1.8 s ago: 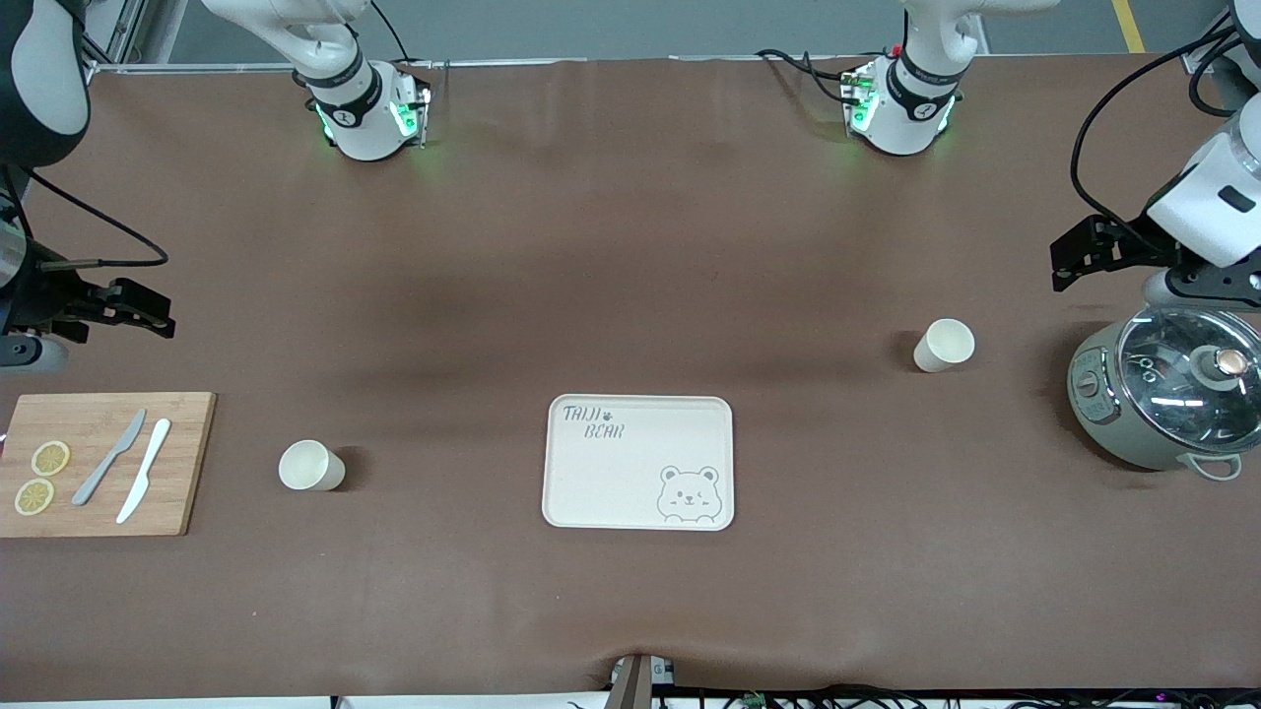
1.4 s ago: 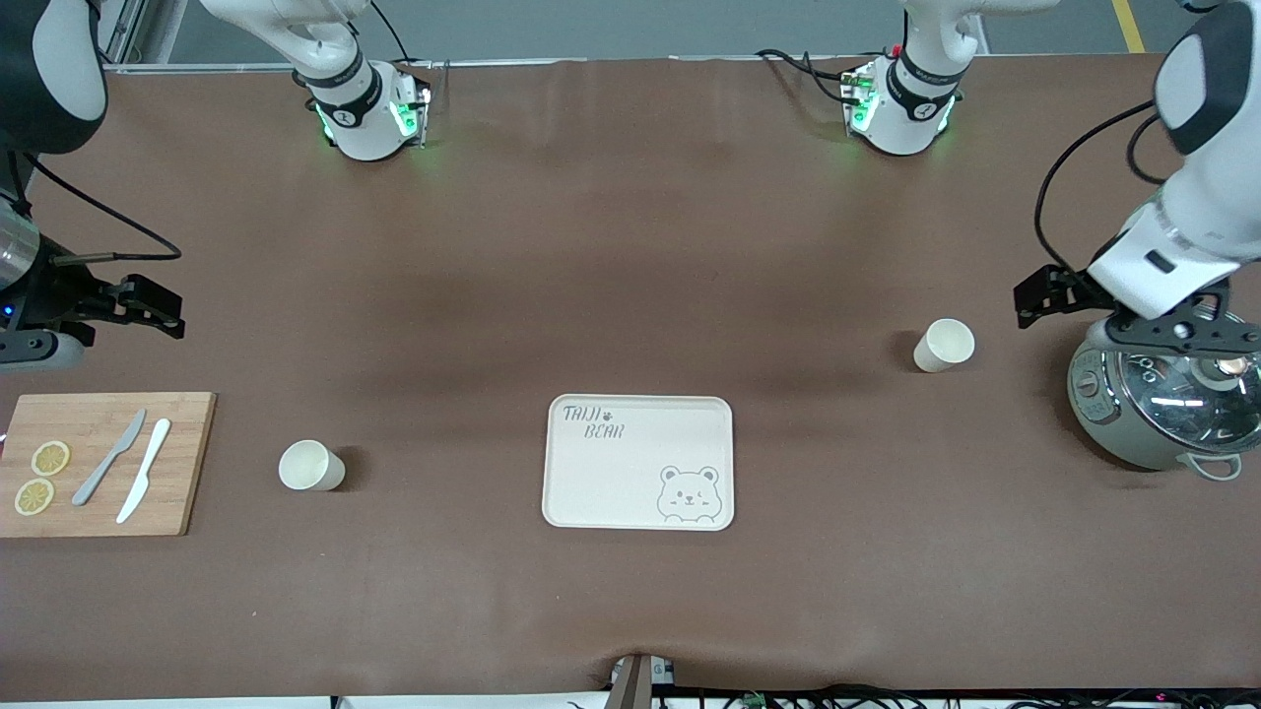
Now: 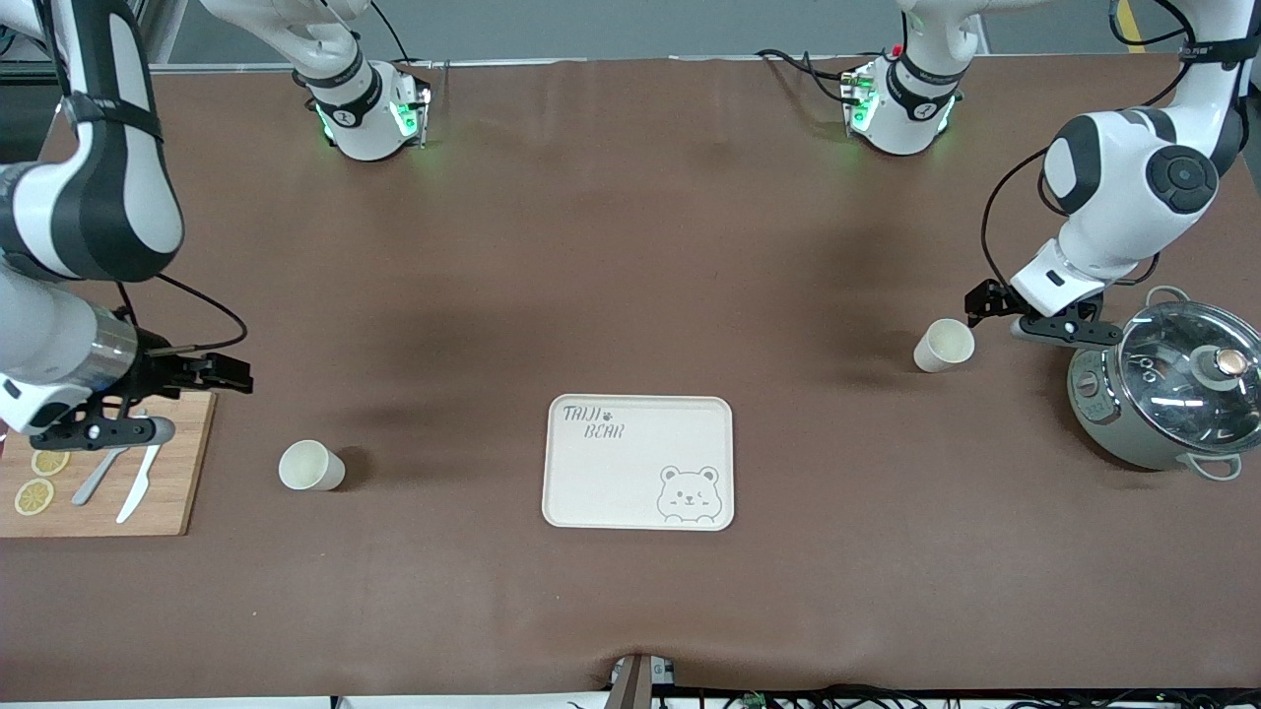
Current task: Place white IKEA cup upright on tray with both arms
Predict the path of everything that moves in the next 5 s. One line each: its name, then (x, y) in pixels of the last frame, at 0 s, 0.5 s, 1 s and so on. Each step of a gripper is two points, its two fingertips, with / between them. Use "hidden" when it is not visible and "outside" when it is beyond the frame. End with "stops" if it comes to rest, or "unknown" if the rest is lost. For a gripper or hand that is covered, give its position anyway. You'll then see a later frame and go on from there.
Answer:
white cup: (944, 345) (944, 345) (944, 345) (944, 345) (944, 345) (942, 345) (927, 356) (895, 373) (831, 397) (772, 412) (733, 408)
robot's left gripper: (972, 323)/(1030, 332) (963, 335)/(1018, 343) (951, 346)/(1004, 355) (942, 347)/(994, 356) (940, 346)/(992, 354) (946, 352)/(962, 354) (953, 356)/(955, 356) (912, 383)/(914, 383) (839, 404)/(841, 404) (784, 416)/(785, 415) (739, 406)/(741, 405)
robot's right gripper: (180, 391)/(247, 385) (216, 414)/(277, 410) (226, 446)/(285, 439) (238, 462)/(295, 453) (239, 468)/(295, 457) (244, 475)/(299, 462) (247, 478)/(302, 465) (252, 482)/(307, 469) (256, 481)/(311, 468) (262, 481)/(316, 467) (271, 481)/(317, 469)

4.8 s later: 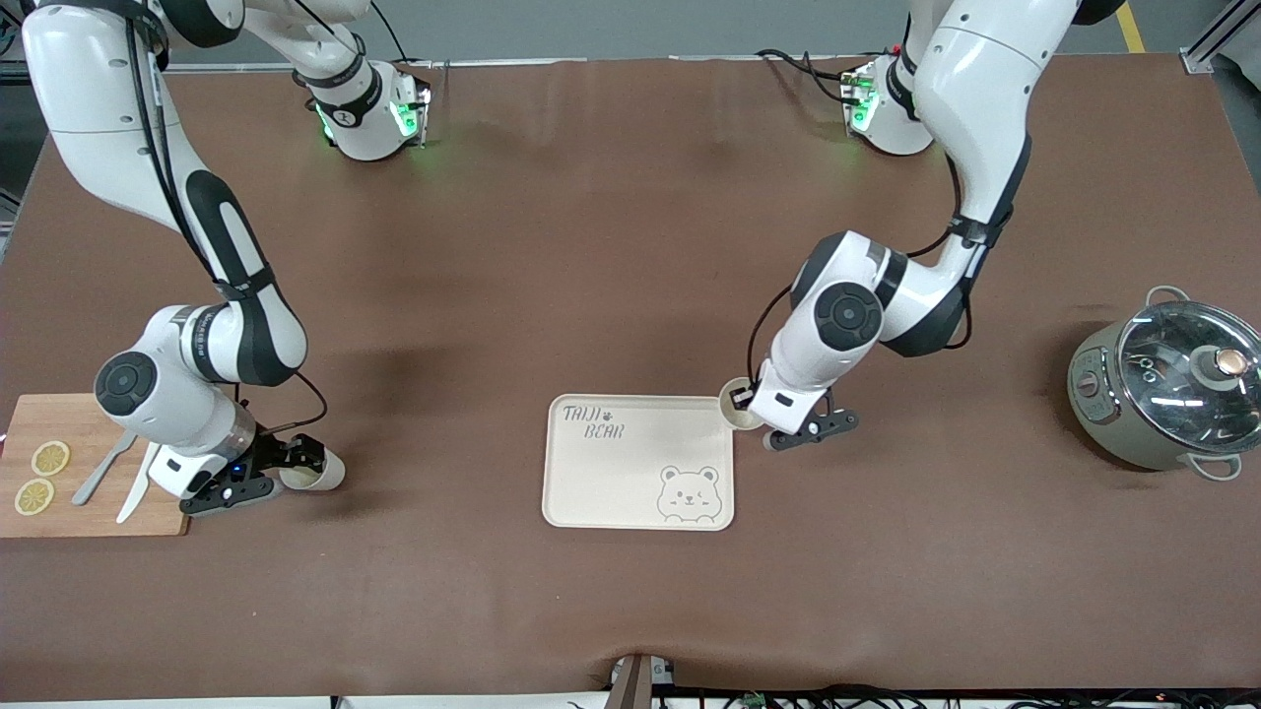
white cup: (311, 467) (311, 467) (311, 467) (306, 469) (320, 471) (383, 470) (470, 466) (526, 464) (571, 460) (588, 456) (598, 455)
white cup: (743, 404) (719, 413) (707, 418) stops
robot's left gripper: (757, 406)/(758, 405) (729, 413)/(730, 413) (718, 417)/(719, 416) (711, 417)/(713, 417) (711, 423)/(712, 422) (701, 429)/(725, 419) (691, 435)/(739, 414) (711, 428)/(761, 403) (763, 445)/(817, 422) (828, 441)/(889, 424) (853, 436)/(916, 423)
robot's right gripper: (264, 481)/(317, 468) (287, 479)/(308, 474) (298, 478)/(300, 477) (292, 477)/(294, 477) (298, 479)/(300, 479) (370, 471)/(372, 471) (451, 465)/(453, 466) (517, 470)/(519, 470) (562, 461)/(563, 462) (580, 455)/(582, 456) (588, 454)/(589, 454)

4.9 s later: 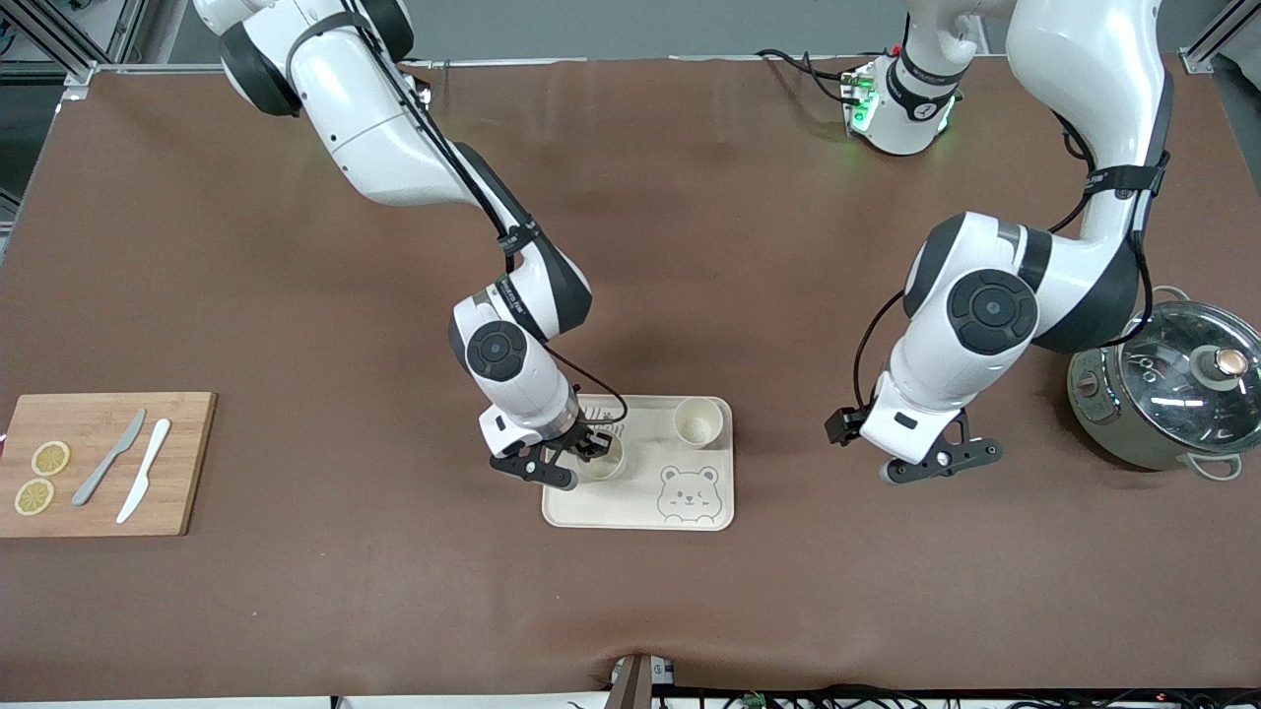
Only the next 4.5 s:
robot's left gripper: (844, 439)/(906, 425) (918, 434)/(985, 425) (1008, 427)/(1075, 418) (1105, 407)/(1173, 403) (1162, 396)/(1233, 397) (1082, 366)/(1155, 366) (1032, 300)/(1112, 302) (1023, 286)/(1105, 291) (1014, 281)/(1097, 287) (1019, 266)/(1102, 273)
robot's right gripper: (586, 454)/(588, 455) (574, 455)/(593, 459) (546, 454)/(596, 467) (427, 398)/(491, 409) (175, 278)/(251, 279) (71, 252)/(148, 247) (34, 239)/(113, 238) (10, 242)/(96, 243) (21, 244)/(109, 244) (8, 242)/(96, 244)

